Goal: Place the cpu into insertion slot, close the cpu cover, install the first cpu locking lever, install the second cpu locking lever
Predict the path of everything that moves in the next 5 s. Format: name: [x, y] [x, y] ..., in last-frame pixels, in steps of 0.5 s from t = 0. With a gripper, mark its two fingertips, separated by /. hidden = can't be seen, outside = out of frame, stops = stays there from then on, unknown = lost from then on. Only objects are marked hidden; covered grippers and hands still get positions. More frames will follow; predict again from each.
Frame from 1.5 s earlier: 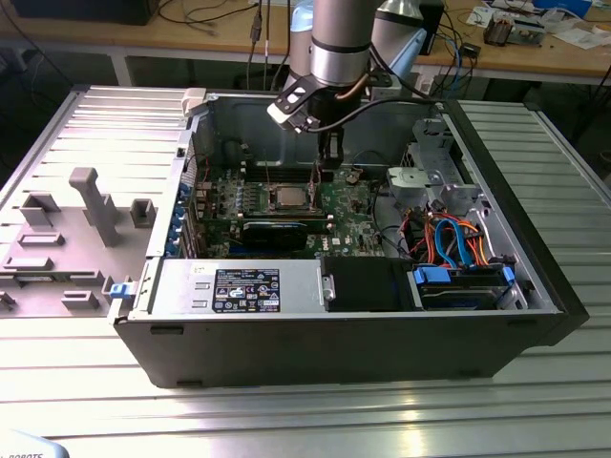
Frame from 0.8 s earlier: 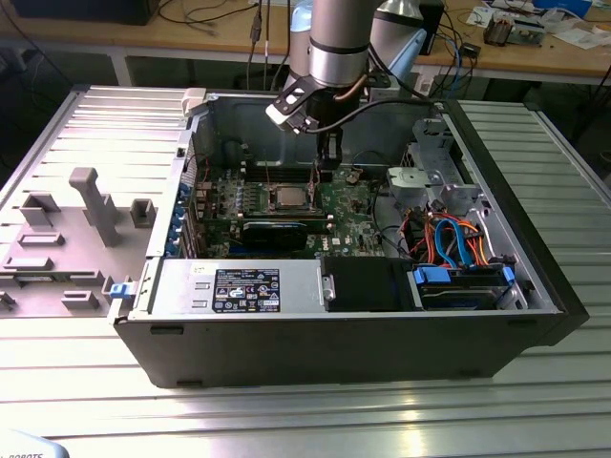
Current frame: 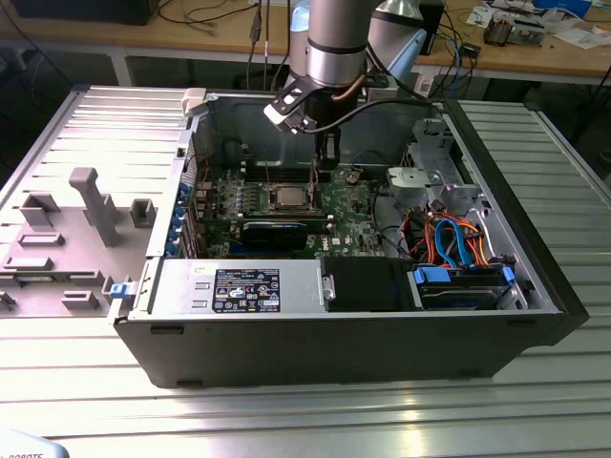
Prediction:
gripper: [323, 180]/[323, 180] [322, 180]/[322, 180] [320, 181]/[320, 181] [319, 181]/[319, 181] [318, 182]/[318, 181] [318, 182]/[318, 181] [317, 182]/[317, 182] [315, 183]/[315, 183] [314, 185]/[314, 185] stops

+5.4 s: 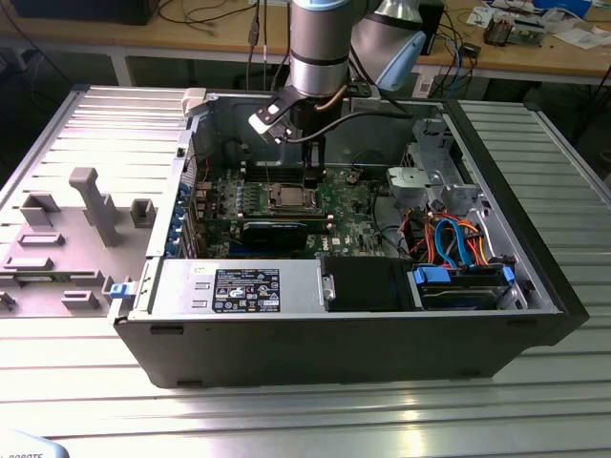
metal CPU socket cover: [305, 188] [304, 189] [302, 189] [300, 190] [299, 190] [299, 191] [299, 191] [297, 192] [295, 194] [293, 196] [291, 198]
gripper: [310, 187]/[310, 187] [309, 187]/[309, 187] [309, 187]/[309, 187] [302, 188]/[302, 188] [298, 190]/[298, 189] [298, 190]/[298, 189] [298, 190]/[298, 189] [297, 190]/[297, 190] [279, 194]/[279, 194] stops

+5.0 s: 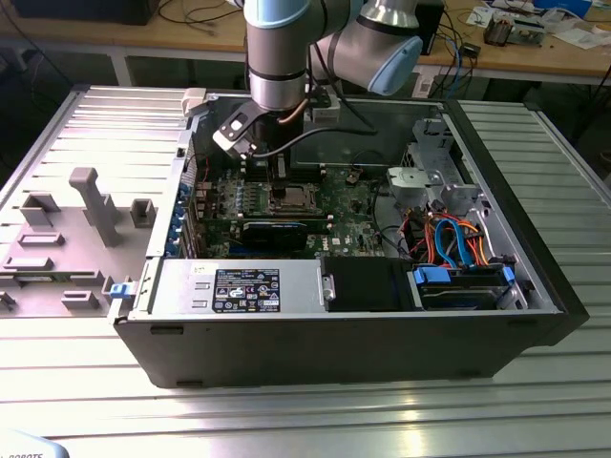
gripper: [278, 196]/[278, 196] [278, 197]/[278, 197] [278, 195]/[278, 195] [278, 195]/[278, 195] [282, 195]/[282, 195] [290, 195]/[290, 195] stops

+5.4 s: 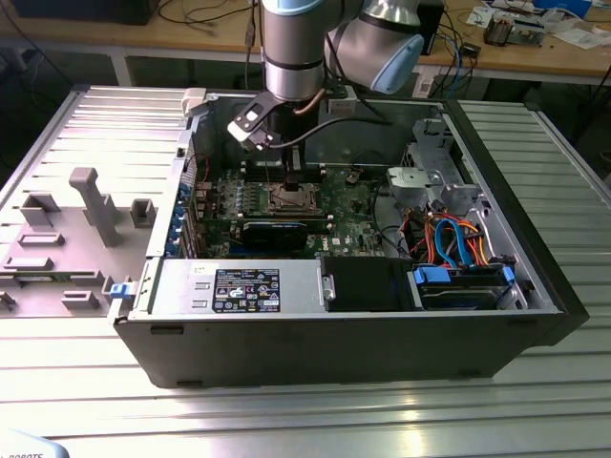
gripper: [291, 190]/[291, 190] [291, 188]/[291, 187] [291, 187]/[291, 186] [291, 186]/[291, 185] [291, 184]/[291, 184] [291, 183]/[291, 183] [291, 183]/[291, 183] [292, 183]/[291, 182] [292, 181]/[292, 180] [292, 178]/[292, 178] [292, 174]/[292, 174]

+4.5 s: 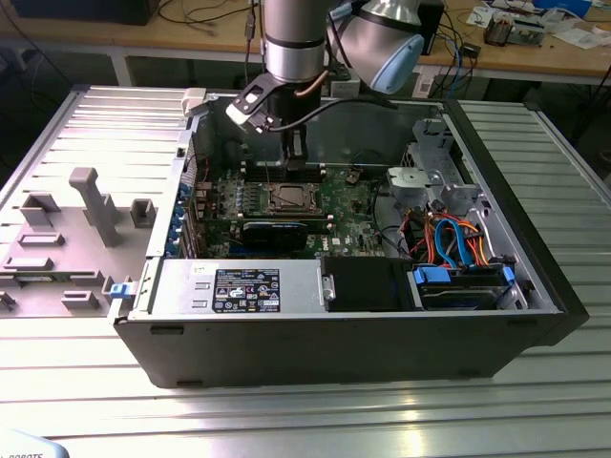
gripper: [292, 178]/[292, 178] [292, 174]/[292, 174] [292, 172]/[292, 171] [292, 169]/[292, 169] [293, 166]/[293, 166] stops

